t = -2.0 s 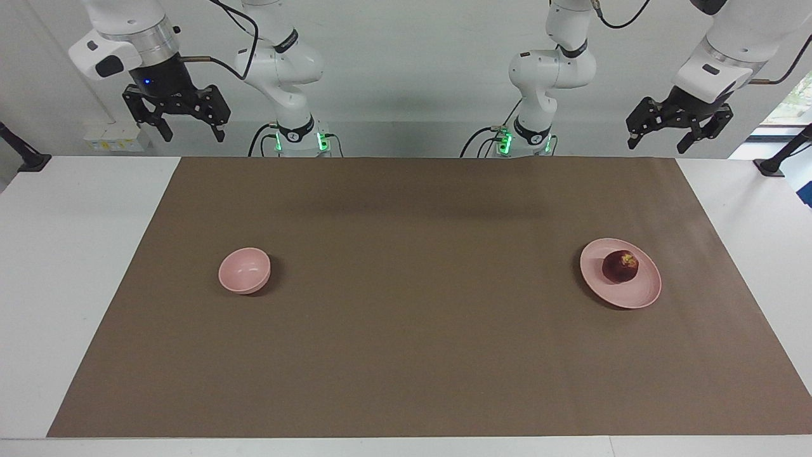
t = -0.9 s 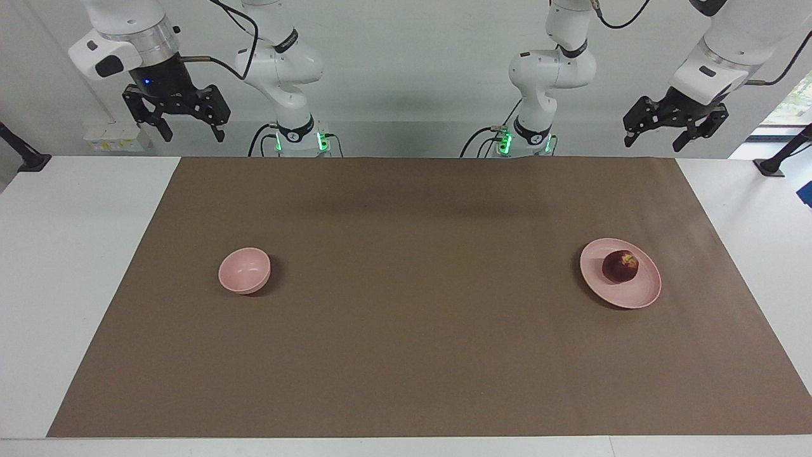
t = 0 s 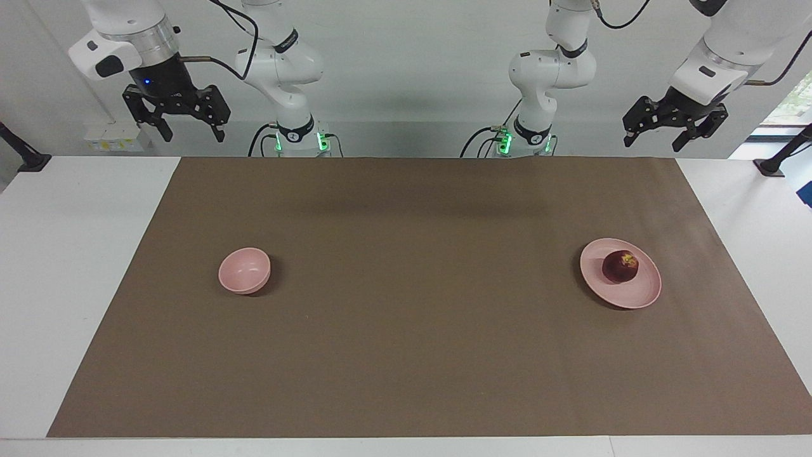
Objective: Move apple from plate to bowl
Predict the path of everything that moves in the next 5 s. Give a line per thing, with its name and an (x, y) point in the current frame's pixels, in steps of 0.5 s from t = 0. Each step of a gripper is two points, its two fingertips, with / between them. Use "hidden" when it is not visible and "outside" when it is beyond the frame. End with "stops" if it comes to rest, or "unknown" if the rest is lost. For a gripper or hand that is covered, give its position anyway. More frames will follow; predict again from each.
red apple: (620, 265) (620, 265) (620, 265) (620, 265) (620, 265) (620, 265) (620, 265) (621, 266) (622, 267) (615, 260) (593, 247)
robot's left gripper: (629, 143)/(674, 147) (626, 143)/(671, 147) (617, 159)/(660, 163) (615, 189)/(656, 193) (616, 215)/(656, 219) (607, 243)/(645, 248) (604, 263)/(640, 268) (606, 267)/(635, 270) (607, 268)/(633, 270) (603, 264)/(629, 264) (576, 248)/(600, 242)

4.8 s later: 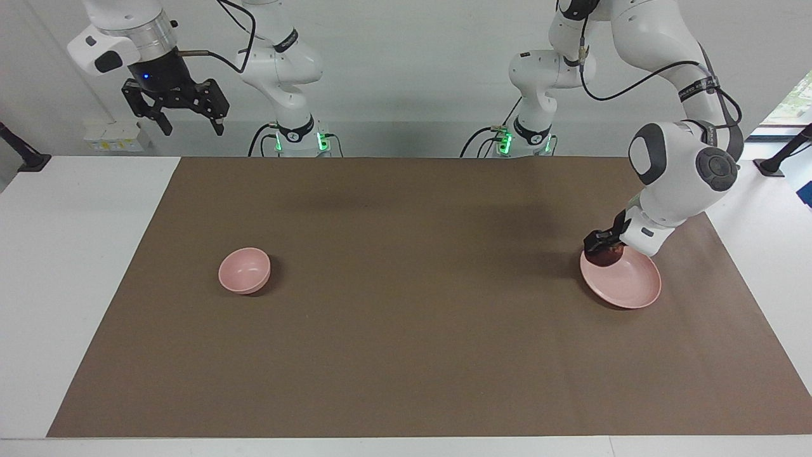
red apple: (604, 250) (573, 241) (524, 231) (469, 208) (418, 189) (397, 181) (379, 171) (355, 157) (349, 153) (341, 148) (339, 147)
robot's left gripper: (589, 253)/(613, 249) (534, 243)/(554, 233) (476, 222)/(495, 212) (444, 206)/(458, 195) (413, 195)/(423, 179) (387, 187)/(394, 166) (360, 178)/(363, 152) (348, 170)/(350, 142) (336, 162)/(337, 134) stops
robot's right gripper: (169, 130)/(217, 130) (199, 156)/(243, 152) (255, 183)/(290, 174) (302, 180)/(328, 168) (325, 164)/(344, 151) (336, 154)/(349, 144) (341, 154)/(349, 144) (338, 157)/(346, 148) (338, 156)/(346, 147) stops

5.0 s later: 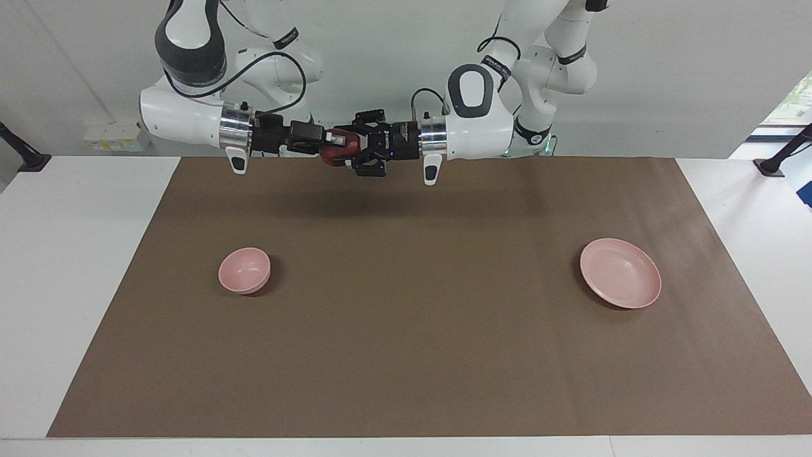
red apple: (339, 147) (339, 147) (319, 160) (292, 180) (251, 221) (242, 238) (235, 263) (239, 270) stops
robot's left gripper: (333, 160)/(334, 132) (336, 163)/(337, 125) (367, 191)/(369, 158) (419, 227)/(422, 198) (463, 242)/(467, 214) (500, 246)/(509, 222) (507, 235)/(526, 216) (531, 222)/(557, 212) (590, 205)/(624, 201) (625, 177)/(664, 179) (627, 149)/(669, 151)
robot's right gripper: (338, 149)/(344, 142) (338, 149)/(344, 142) (311, 163)/(322, 157) (265, 194)/(284, 191) (235, 219)/(263, 220) (220, 251)/(251, 251) (218, 266)/(248, 266) (220, 268)/(251, 268) (228, 270)/(258, 270) stops

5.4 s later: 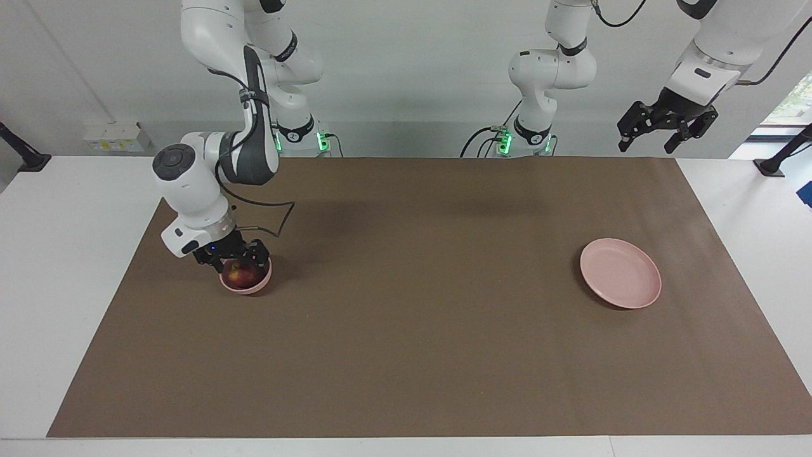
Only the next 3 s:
robot's right gripper: (215, 258)/(253, 258) (203, 212)/(245, 211) (183, 163)/(227, 163) (165, 141)/(213, 142) stops

